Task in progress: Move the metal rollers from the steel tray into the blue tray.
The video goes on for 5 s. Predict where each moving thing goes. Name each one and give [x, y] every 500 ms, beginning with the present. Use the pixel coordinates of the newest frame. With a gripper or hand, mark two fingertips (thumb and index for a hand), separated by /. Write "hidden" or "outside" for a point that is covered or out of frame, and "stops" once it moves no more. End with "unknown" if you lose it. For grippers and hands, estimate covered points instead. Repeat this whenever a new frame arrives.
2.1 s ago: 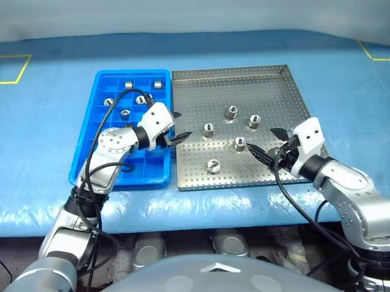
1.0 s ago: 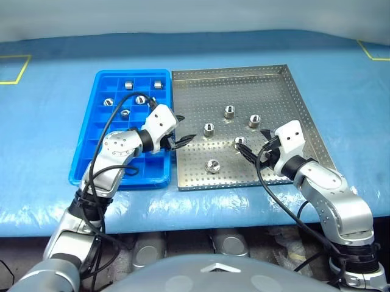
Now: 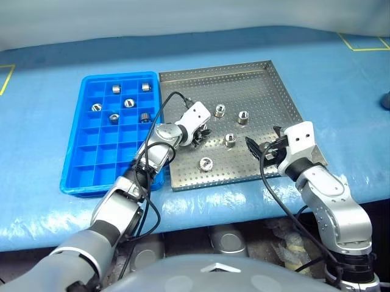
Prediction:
metal roller: [202, 128] [155, 97] [103, 125] [112, 129] hidden [104, 132] [108, 130] [113, 127] [111, 129] [97, 137] [89, 141]
metal roller: [230, 140] [229, 141] [245, 145] [246, 145] [241, 140] [219, 116] [177, 117] [158, 125] [147, 126] [135, 130] [129, 132]
metal roller: [206, 164] [205, 165] [217, 166] [219, 167] [217, 167] [214, 166] hidden hidden [217, 168] [206, 165] [186, 160]
metal roller: [220, 111] [219, 111] [237, 114] [238, 114] [236, 114] hidden [238, 114] [243, 116] [241, 116] [226, 113] [215, 110]
metal roller: [243, 117] [242, 117] [260, 123] [261, 123] [259, 123] [256, 122] [261, 124] [266, 126] [264, 126] [250, 120] [242, 117]
metal roller: [266, 150] hidden hidden hidden hidden hidden [281, 158] [285, 162] [284, 161] [271, 153] [261, 147]
left gripper: [201, 123]/[211, 131] [158, 93]/[166, 98] [104, 119]/[112, 121] [109, 115]/[122, 116] [109, 95]/[135, 98] [99, 96]/[125, 100] [80, 99]/[105, 102] [76, 104]/[103, 106] [112, 113]/[136, 115] [160, 136]/[176, 141] [188, 152]/[199, 160]
right gripper: [245, 136]/[273, 127] [234, 134]/[260, 123] [225, 132]/[251, 120] [225, 135]/[247, 123] [229, 141]/[246, 133] [210, 119]/[226, 111] [169, 116]/[186, 107] [151, 118]/[168, 108] [165, 104]/[187, 96] [212, 99]/[238, 97] [244, 98]/[272, 100]

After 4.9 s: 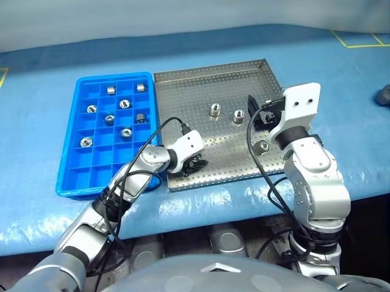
metal roller: [87, 142] [100, 135] [112, 128] [113, 127] hidden hidden hidden [109, 128] [110, 128] hidden [93, 137]
metal roller: [126, 133] [139, 129] [150, 125] [152, 125] [151, 125] [149, 126] [148, 126] [147, 126] [148, 126] [151, 125] [133, 131]
metal roller: [196, 162] [145, 151] [109, 154] [104, 161] hidden hidden hidden [101, 162] [101, 162] [105, 161] [88, 173]
metal roller: [215, 110] hidden hidden hidden [243, 115] [241, 115] [196, 131] [139, 151] [136, 154] [142, 165] [129, 175]
metal roller: [239, 116] [253, 121] [265, 126] [267, 127] hidden [265, 125] [265, 126] [264, 126] [264, 126] [267, 127] [250, 120]
metal roller: [261, 147] hidden [285, 161] [286, 162] hidden hidden hidden [283, 161] [283, 161] [286, 162] [271, 153]
left gripper: [199, 155]/[208, 162] [147, 143]/[160, 151] [110, 146]/[126, 153] [99, 152]/[115, 156] [136, 120]/[157, 133] [151, 116]/[174, 128] [119, 102]/[144, 111] [82, 87]/[112, 91] [85, 91]/[115, 96] [119, 92]/[148, 97] [236, 94]/[256, 105]
right gripper: [249, 94]/[278, 97] [223, 112]/[246, 110] [205, 120]/[227, 114] [204, 119]/[226, 112] [224, 102]/[245, 98] [231, 113]/[247, 108] [187, 133]/[202, 125] [132, 158]/[146, 145] [129, 161]/[143, 148] [149, 136]/[170, 119] [259, 89]/[288, 92]

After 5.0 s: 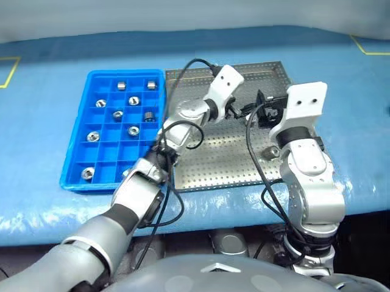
metal roller: [93, 137] [55, 165] [54, 165] [57, 163] [64, 157] hidden hidden hidden [91, 141] [85, 143] [85, 144]
metal roller: [133, 131] [97, 148] [96, 149] [99, 147] hidden [138, 129] [144, 128] [148, 127] [130, 132] stops
metal roller: [88, 173] [57, 205] [56, 206] [58, 203] hidden [92, 169] [98, 168] [102, 168] hidden hidden hidden
metal roller: [129, 175] [102, 195] [101, 195] [103, 193] hidden [132, 172] [138, 170] [143, 170] [127, 176] stops
metal roller: [250, 120] [217, 120] [213, 120] [213, 118] [156, 86] [115, 123] hidden hidden hidden hidden hidden
metal roller: [271, 153] [237, 138] [236, 138] [238, 139] [244, 144] [274, 153] hidden hidden [263, 149] [261, 147] [262, 139]
left gripper: [236, 94]/[256, 105] [218, 108]/[235, 115] [210, 112]/[222, 114] [213, 111]/[224, 115] [158, 77]/[171, 86] [115, 117]/[128, 125] [128, 117]/[144, 128] [146, 108]/[166, 122] [182, 111]/[199, 128] [183, 113]/[200, 129] [178, 115]/[196, 130]
right gripper: [259, 89]/[288, 92] [296, 99]/[323, 105] [280, 103]/[308, 108] [266, 111]/[292, 111] [228, 130]/[253, 123] [205, 123]/[228, 113] [220, 125]/[243, 116] [239, 128]/[263, 123] [258, 146]/[282, 140] [254, 146]/[276, 139] [254, 141]/[273, 135]

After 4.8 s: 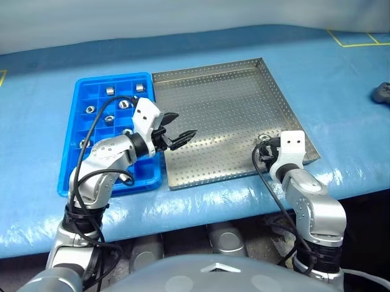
metal roller: [85, 144] [85, 144] [92, 140] [92, 140] [92, 140] [91, 141] [76, 154] [60, 167] [36, 190] [1, 240] [1, 240]
metal roller: [127, 133] [127, 133] [131, 132] [131, 132] [131, 132] [130, 133] [116, 141] [102, 150] [80, 165] [41, 201] [42, 200]
metal roller: hidden hidden hidden hidden hidden hidden hidden hidden [64, 202] [34, 244] [35, 243]
metal roller: [264, 141] [260, 136] [268, 137] [269, 136] [274, 131] [280, 126] hidden hidden hidden [182, 89] [182, 89]
left gripper: [179, 114]/[197, 130] [177, 116]/[195, 131] [175, 116]/[193, 131] [174, 116]/[192, 131] [174, 117]/[193, 131] [175, 118]/[194, 133] [196, 110]/[212, 124] [216, 102]/[231, 115] [229, 96]/[242, 108] [210, 88]/[229, 97] [191, 75]/[216, 85]
right gripper: [257, 144]/[275, 138] [249, 137]/[270, 130] [256, 136]/[275, 129] [257, 133]/[276, 126] [264, 128]/[282, 122] [274, 123]/[289, 120] [256, 128]/[267, 125] [237, 133]/[245, 131] [229, 139]/[234, 137] [247, 147]/[253, 145] [239, 152]/[245, 150]

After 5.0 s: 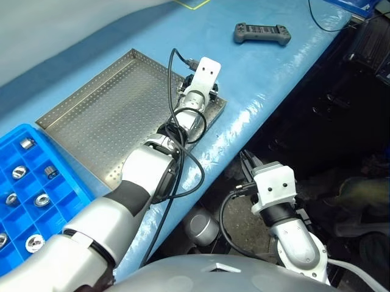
metal roller: [1, 240] [2, 238] [3, 236] [9, 225] [41, 186] [58, 166] [58, 168] [63, 164] [62, 165] [63, 164] hidden
metal roller: [42, 200] [43, 198] [44, 197] [51, 189] [85, 162] [102, 148] [100, 149] [105, 147] [104, 148] [105, 147] hidden
metal roller: hidden hidden hidden hidden hidden [64, 209] [64, 210] [67, 207] [66, 207] [67, 206] [85, 190]
metal roller: hidden hidden hidden hidden hidden hidden [105, 198] hidden hidden hidden [135, 177]
metal roller: [35, 243] [36, 241] [37, 240] [41, 230] [69, 197] [84, 180] [83, 181] [86, 178] [85, 179] [86, 178] [104, 165]
metal roller: [182, 89] [183, 88] [184, 87] hidden hidden [239, 113] [208, 125] [209, 127] [201, 130] [188, 112] [158, 117]
left gripper: [191, 75]/[216, 85] [185, 77]/[211, 87] [180, 78]/[207, 89] [180, 63]/[207, 69] [177, 62]/[203, 66] [183, 63]/[208, 68] [196, 81]/[215, 93] [200, 111]/[212, 126] [203, 123]/[212, 130] [190, 104]/[201, 111] [160, 109]/[173, 116]
right gripper: [239, 152]/[245, 150] [243, 153]/[248, 151] [246, 153]/[251, 152] [258, 137]/[264, 135] [247, 129]/[253, 127] [241, 124]/[246, 123] [240, 124]/[245, 122] [237, 123]/[242, 121] [239, 122]/[244, 120] [235, 123]/[240, 121] [221, 123]/[225, 121]
human hand on the right: outside outside outside [288, 68]/[287, 64] [273, 96]/[266, 87] [240, 121]/[232, 109] [246, 138]/[241, 122] [301, 150]/[295, 130] [312, 170]/[303, 151] outside outside

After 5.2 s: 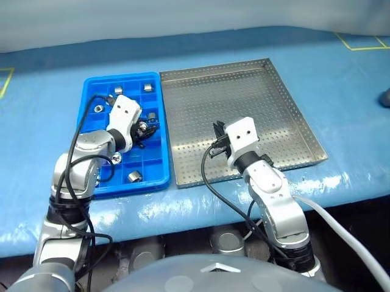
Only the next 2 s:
metal roller: hidden [105, 137] [107, 136] hidden [114, 131]
metal roller: [95, 180] [99, 178] [102, 175] [104, 172] [108, 170]
metal roller: [135, 177] [140, 174] [142, 173] [145, 172] [147, 171]
metal roller: [115, 158] hidden hidden [124, 153] hidden
metal roller: [142, 128] [154, 139] [160, 149] [165, 149] [169, 149]
left gripper: [145, 120]/[158, 127] [152, 129]/[166, 139] [146, 121]/[166, 139] [146, 115]/[166, 133] [157, 122]/[175, 142]
right gripper: [213, 123]/[218, 120] [212, 123]/[217, 121] [217, 123]/[221, 120] [222, 129]/[232, 122] [219, 138]/[237, 123]

